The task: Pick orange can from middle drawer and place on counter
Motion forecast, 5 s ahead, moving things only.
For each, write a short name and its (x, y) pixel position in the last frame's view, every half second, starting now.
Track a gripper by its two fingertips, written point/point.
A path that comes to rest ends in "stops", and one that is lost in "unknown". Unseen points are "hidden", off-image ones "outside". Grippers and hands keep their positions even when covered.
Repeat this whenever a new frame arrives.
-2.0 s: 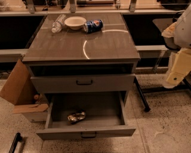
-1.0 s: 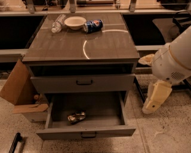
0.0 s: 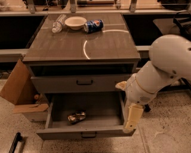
white robot gripper with yellow fingers: (126, 131)/(116, 86) (111, 138)/(103, 97) (103, 139)/(98, 101) (99, 138)/(96, 102) (97, 135)/(98, 101) (94, 131)/(96, 101) (91, 128)/(95, 100) (90, 128)/(95, 101) (87, 126)/(93, 100) (84, 124)/(91, 100) (81, 122)/(89, 99)

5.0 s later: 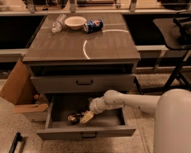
crushed orange can: (77, 117) (77, 117) (77, 117) (77, 117) (77, 117) (75, 117) (74, 117) (74, 116) (76, 114) (82, 110) (86, 109)
white robot gripper with yellow fingers: (81, 122)/(89, 99) (78, 123)/(85, 100) (76, 125)/(83, 101) (74, 126)/(81, 102) (73, 126)/(80, 104) (73, 123)/(77, 109) (73, 121)/(76, 112) (74, 119)/(76, 111) (76, 117)/(78, 109) (82, 113)/(84, 105) (86, 111)/(88, 103)

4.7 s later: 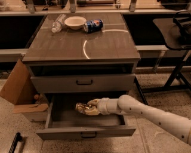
crushed orange can: (85, 109) (86, 109) (90, 105) (94, 100) (98, 95) (105, 88) (111, 78) (115, 69) (115, 57) (115, 42) (111, 36)
white robot gripper with yellow fingers: (85, 111)/(87, 103) (86, 111)/(88, 103) (90, 108)/(92, 100) (95, 105)/(97, 95) (99, 100)/(102, 90) (104, 94)/(108, 84) (111, 84)/(115, 74) (115, 75)/(119, 64) (115, 64)/(120, 53) (114, 48)/(119, 38) (111, 40)/(115, 31)

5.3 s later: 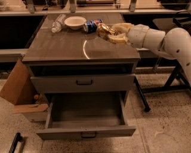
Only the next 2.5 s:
crushed orange can: (109, 33) (105, 36) (102, 37) (102, 38) (103, 38) (104, 39)
white robot gripper with yellow fingers: (108, 37)/(112, 27) (105, 38)/(108, 29) (102, 38)/(105, 29) (100, 40)/(104, 26) (102, 45)/(110, 20) (104, 49)/(115, 16)

